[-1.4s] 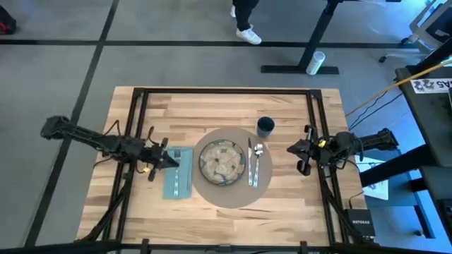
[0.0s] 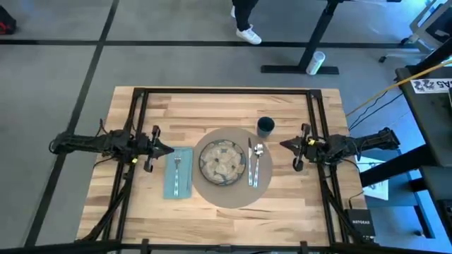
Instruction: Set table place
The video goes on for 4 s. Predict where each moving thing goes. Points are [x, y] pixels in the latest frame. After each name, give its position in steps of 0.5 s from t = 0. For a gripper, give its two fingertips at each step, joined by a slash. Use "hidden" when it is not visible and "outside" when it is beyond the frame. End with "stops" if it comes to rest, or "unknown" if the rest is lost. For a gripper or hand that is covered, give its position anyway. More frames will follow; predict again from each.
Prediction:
left gripper: [174, 150]/[174, 151] [174, 128]/[174, 130] stops
right gripper: [280, 144]/[280, 143] [282, 130]/[282, 128] [278, 133]/[278, 132] [275, 139]/[275, 138] [275, 139]/[275, 138] [280, 134]/[280, 133] stops

